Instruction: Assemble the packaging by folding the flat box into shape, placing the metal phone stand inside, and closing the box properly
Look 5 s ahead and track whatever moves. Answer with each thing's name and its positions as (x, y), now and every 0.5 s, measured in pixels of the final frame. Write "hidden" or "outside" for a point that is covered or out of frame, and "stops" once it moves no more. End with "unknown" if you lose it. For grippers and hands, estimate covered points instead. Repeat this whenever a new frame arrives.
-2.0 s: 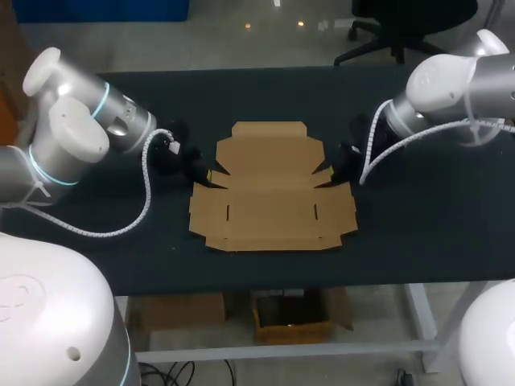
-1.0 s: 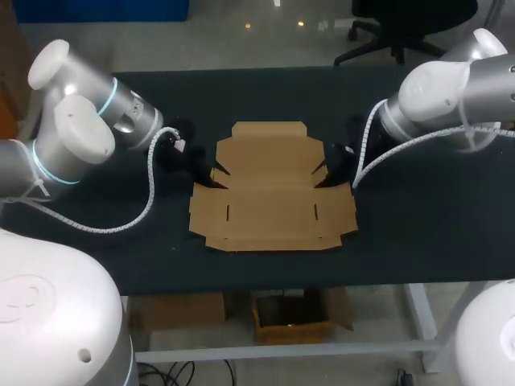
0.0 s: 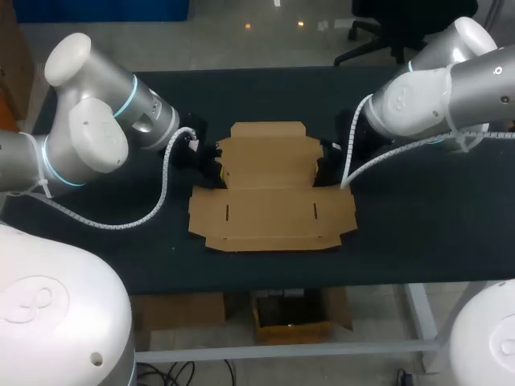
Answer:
robot's left gripper: (219, 174) (225, 175) (228, 175) (231, 176) (236, 177) (231, 175) (211, 158) (198, 160) (179, 161) (168, 194) (171, 225)
robot's right gripper: (321, 174) (316, 174) (310, 174) (307, 177) (306, 178) (309, 172) (341, 165) (357, 162) (370, 151) (380, 173) (384, 205)

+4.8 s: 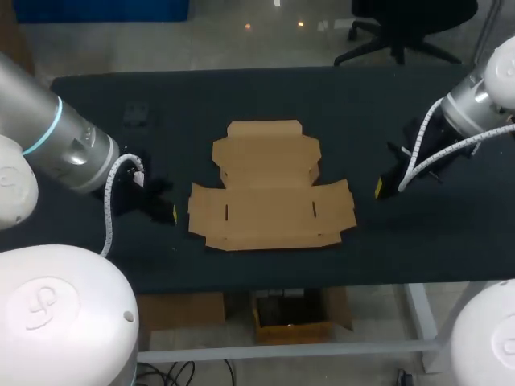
robot's left gripper: (170, 214) (173, 238) (181, 246) (188, 246) (187, 247) (190, 249) (196, 247) (196, 246) (200, 245) (204, 245) (207, 243)
robot's right gripper: (384, 193) (384, 221) (379, 235) (373, 240) (372, 238) (364, 240) (358, 241) (350, 239) (345, 236) stops

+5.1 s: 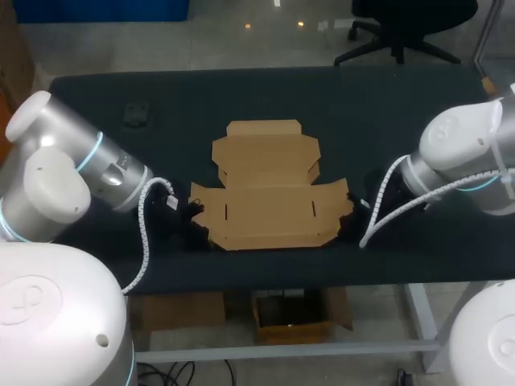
robot's left gripper: (207, 243) (209, 242) (210, 238) (218, 237) (226, 238) (229, 239) (230, 240) (234, 242) (235, 244) (225, 231) (211, 216)
robot's right gripper: (342, 235) (335, 233) (333, 231) (329, 227) (323, 227) (320, 232) (320, 240) (317, 240) (317, 240) (327, 231) (346, 215)

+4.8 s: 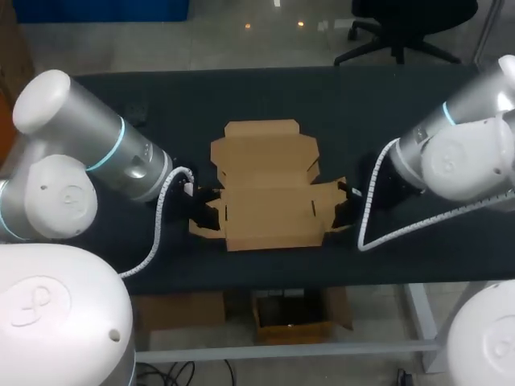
robot's left gripper: (214, 223) (206, 203) (198, 187) (185, 170) (184, 168) (181, 159) (175, 150) (173, 143) (170, 135) (168, 129) (164, 130)
robot's right gripper: (338, 223) (355, 200) (367, 182) (372, 168) (372, 168) (370, 165) (362, 156) (350, 154) (335, 148) (326, 148) (320, 149)

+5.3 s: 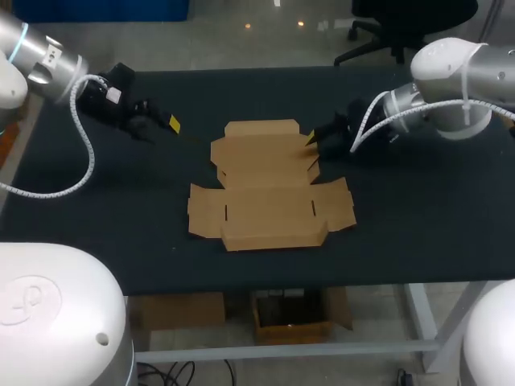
flat cardboard box: (270, 187) (270, 187) (269, 184) (269, 179) (270, 175) (269, 173) (269, 168) (268, 163) (266, 162) (264, 159) (263, 155)
robot's left gripper: (162, 131) (157, 132) (159, 134) (167, 132) (168, 133) (172, 128) (181, 123) (194, 121) (207, 118) (220, 115) (230, 115)
robot's right gripper: (316, 149) (311, 150) (311, 148) (313, 140) (317, 136) (316, 132) (318, 124) (316, 123) (315, 121) (314, 119) (313, 116)

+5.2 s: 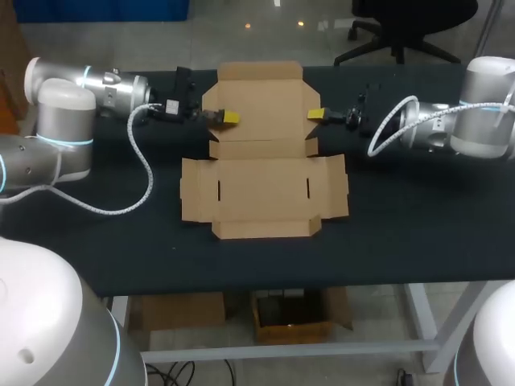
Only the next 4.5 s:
flat cardboard box: (263, 154) (262, 151) (262, 149) (260, 146) (258, 133) (260, 122) (262, 117) stops
robot's left gripper: (232, 115) (235, 115) (235, 114) (233, 113) (230, 99) (232, 88) (233, 83) stops
robot's right gripper: (314, 116) (312, 113) (312, 113) (316, 110) (338, 111) (353, 124) (358, 135) (357, 138) (347, 138) (323, 162)

